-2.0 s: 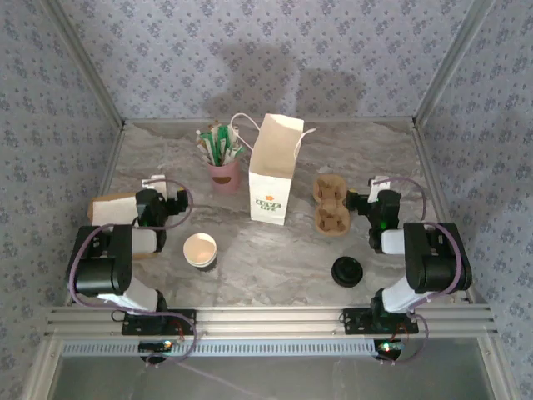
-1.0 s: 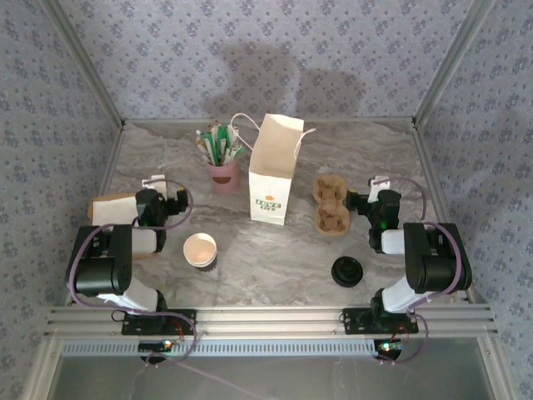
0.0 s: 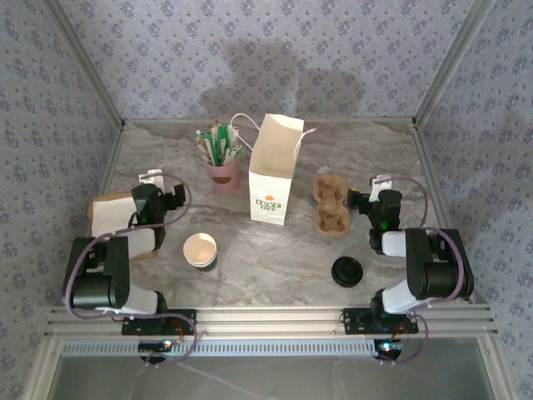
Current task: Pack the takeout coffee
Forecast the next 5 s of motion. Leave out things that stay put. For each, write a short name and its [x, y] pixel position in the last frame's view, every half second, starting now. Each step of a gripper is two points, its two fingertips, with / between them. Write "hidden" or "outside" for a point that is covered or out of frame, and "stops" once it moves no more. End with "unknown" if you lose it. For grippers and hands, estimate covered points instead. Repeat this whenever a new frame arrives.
paper coffee cup: [201, 252] [201, 252] [201, 252] [201, 252] [201, 252] [201, 252] [201, 252] [200, 252] [199, 253] [201, 253] [206, 240]
paper coffee cup: [202, 254] [202, 254] [202, 254] [202, 254] [202, 254] [202, 254] [202, 254] [201, 254] [200, 256] [202, 256] [207, 242]
robot's left gripper: [147, 187]/[176, 184] [143, 175]/[174, 171] [140, 190]/[168, 178] [139, 217]/[164, 201] [155, 232]/[174, 213] [161, 240]/[168, 227] stops
robot's right gripper: [355, 189]/[384, 190] [356, 166]/[389, 166] [350, 178]/[377, 186] [296, 206]/[317, 204] [243, 231]/[259, 222] [215, 235]/[228, 226] [206, 241]/[215, 235] [211, 244]/[216, 240] [210, 242]/[214, 239] [213, 240]/[213, 239] [218, 228]/[219, 227]

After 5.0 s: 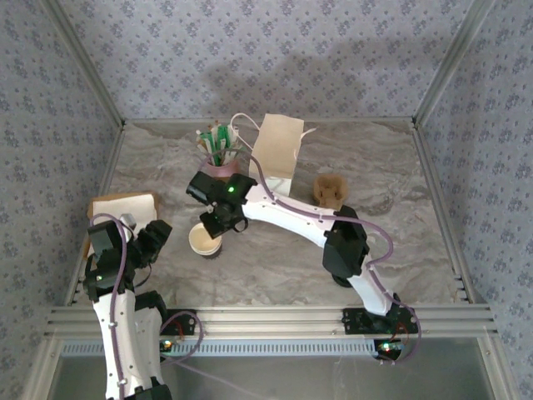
paper coffee cup: [206, 240] [206, 232] [208, 228] [208, 227] [208, 226] [208, 226] [208, 226] [208, 226] [208, 227] [206, 225] [206, 217]
paper coffee cup: [207, 242] [206, 234] [209, 231] [209, 230] [209, 229] [209, 229] [209, 229] [209, 230] stops
robot's left gripper: [163, 240]/[170, 227] [171, 237]/[175, 229] [178, 234]/[179, 230] [191, 238]/[192, 235] [191, 237]/[193, 233] [191, 235]/[193, 230] [191, 237]/[193, 232] [190, 238]/[194, 232] [191, 237]/[194, 232] [190, 237]/[193, 232] [186, 238]/[191, 229]
robot's right gripper: [218, 228]/[219, 228] [218, 220]/[219, 219] [221, 217]/[222, 217] [222, 215]/[223, 215] [221, 217]/[221, 216] [222, 215]/[222, 215] [222, 216]/[223, 215] [221, 217]/[222, 216] [221, 217]/[222, 217] [220, 215]/[220, 215] [219, 207]/[220, 207]

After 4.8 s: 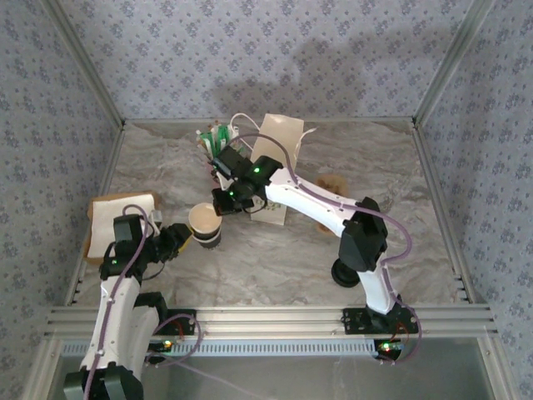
paper coffee cup: [206, 222] [206, 210] [249, 229] [283, 245] [290, 249] stops
robot's left gripper: [189, 238]/[193, 231] [182, 236]/[190, 223] [183, 231]/[201, 216] [219, 228]/[246, 223] [237, 229]/[266, 229] [238, 227]/[267, 228] [247, 229]/[277, 235] [260, 232]/[289, 243] [276, 240]/[304, 256] [286, 242]/[313, 260] [286, 242]/[314, 260]
robot's right gripper: [220, 212]/[220, 212] [222, 201]/[222, 201] [260, 216]/[261, 216] [308, 242]/[308, 242] [305, 242]/[305, 242] [296, 240]/[305, 240] [304, 239]/[335, 238] [340, 248]/[373, 258] [343, 253]/[374, 269] [343, 258]/[368, 276] [339, 257]/[361, 275]

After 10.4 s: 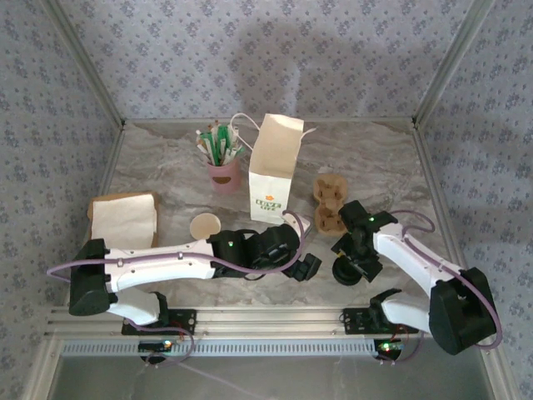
black plastic cup lid: [347, 270] [347, 270] [347, 270] [347, 270] [348, 269] [345, 264] [342, 258] [335, 250] [315, 241] [300, 239] [290, 242]
robot's left gripper: [289, 242]/[315, 260] [288, 242]/[315, 260] [287, 243]/[314, 261] [287, 243]/[314, 261] [287, 243]/[314, 261] [287, 243]/[314, 261] [286, 241]/[313, 259] [263, 230]/[292, 243] [236, 229]/[263, 237] [231, 231]/[257, 238] [231, 232]/[257, 239]
robot's right gripper: [341, 256]/[363, 275] [339, 256]/[360, 273] [339, 256]/[360, 273] [339, 257]/[361, 274] [341, 260]/[361, 276] [341, 260]/[361, 275] [341, 255]/[361, 271] [327, 239]/[349, 253] [306, 233]/[330, 242] [291, 231]/[315, 239] [280, 233]/[305, 240]

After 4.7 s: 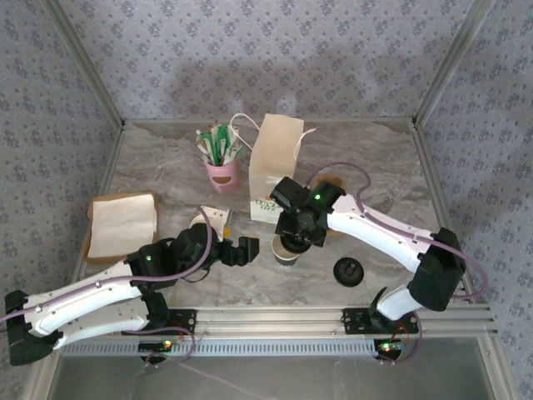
black plastic cup lid: [296, 239] [288, 243] [286, 244] [285, 245] [285, 246] [284, 247] [282, 248] [282, 248] [283, 248] [288, 249] [290, 249]
robot's right gripper: [286, 232]/[311, 239] [278, 234]/[303, 241] [277, 236]/[302, 242] [276, 238]/[301, 244] [274, 240]/[299, 245] [273, 241]/[298, 246] [272, 242]/[297, 247] [272, 243]/[297, 248] [272, 243]/[297, 248] [273, 244]/[301, 248] [275, 242]/[304, 247]

